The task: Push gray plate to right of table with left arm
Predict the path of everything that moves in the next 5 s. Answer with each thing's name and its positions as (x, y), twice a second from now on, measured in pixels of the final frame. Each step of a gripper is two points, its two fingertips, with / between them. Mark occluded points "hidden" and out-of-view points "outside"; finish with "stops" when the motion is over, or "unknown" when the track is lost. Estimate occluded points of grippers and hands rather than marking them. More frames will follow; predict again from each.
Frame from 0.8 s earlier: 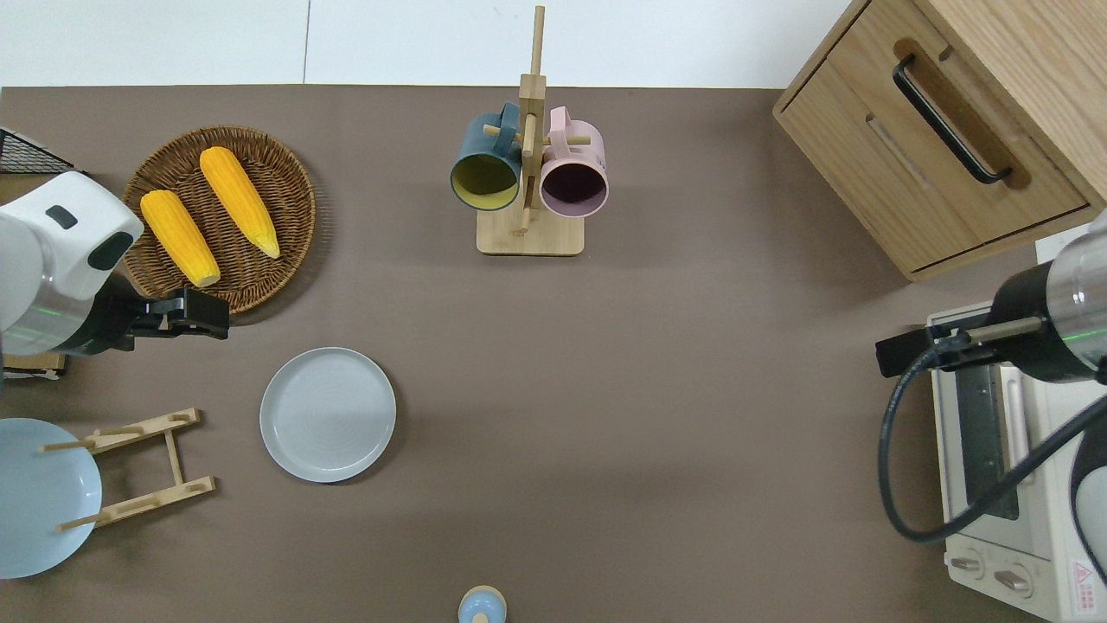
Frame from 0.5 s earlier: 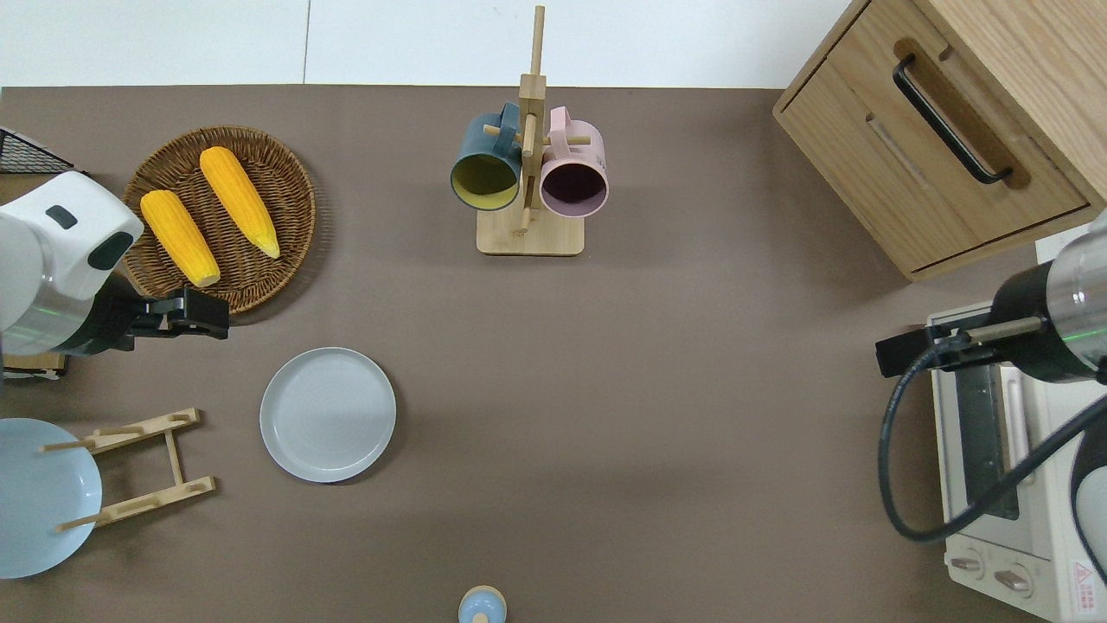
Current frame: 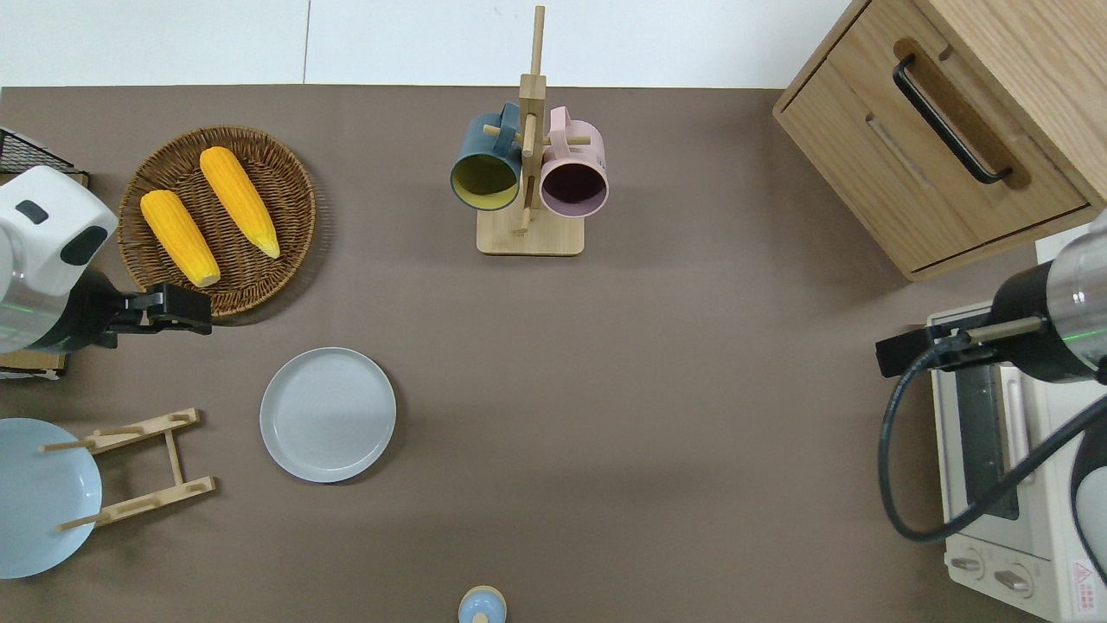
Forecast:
gray plate: (327, 414) (327, 414) (327, 414) (327, 414) (327, 414) (327, 414) (328, 414) (329, 414) (329, 414) (344, 405) (425, 396)
left gripper: (211, 313)/(209, 308) (222, 321)/(220, 317) (233, 330)/(231, 326) (270, 371)/(268, 370) (296, 411)/(294, 411) (291, 413)/(289, 413) (292, 412)/(290, 412) (292, 412)/(291, 412) (292, 412)/(291, 412) (311, 406)/(309, 406) (401, 403)/(399, 403)

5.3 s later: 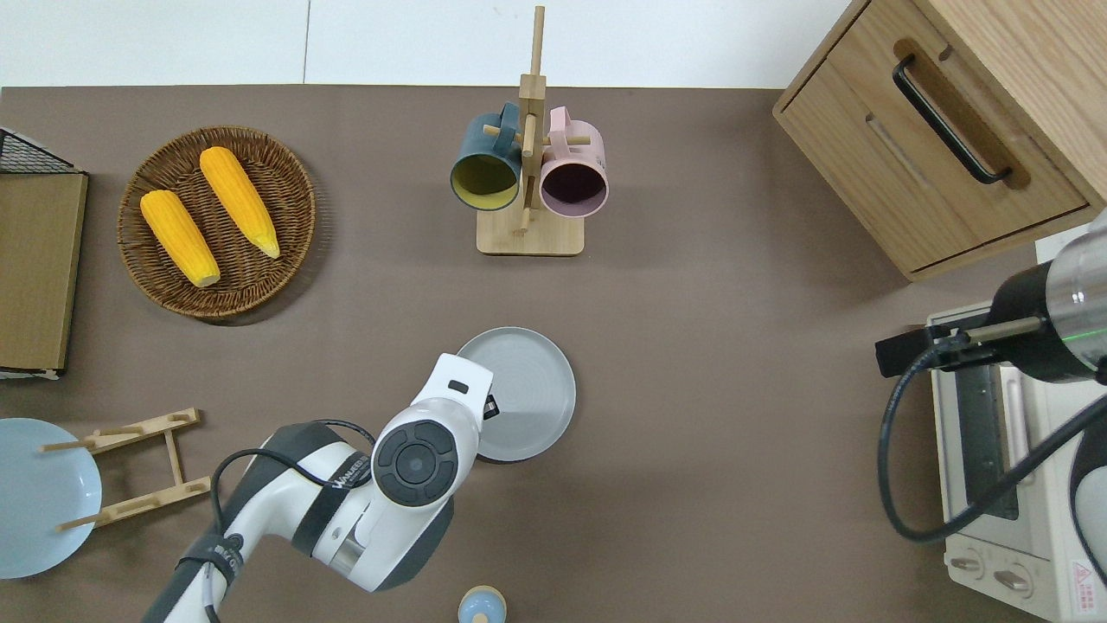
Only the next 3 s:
gray plate: (510, 393) (562, 404) (585, 417) (598, 426) stops
left gripper: (495, 405)/(493, 405) (547, 420)/(546, 420) (574, 434)/(572, 434) (588, 443)/(587, 443) (560, 432)/(558, 432) (423, 391)/(420, 392) (216, 384)/(215, 381)

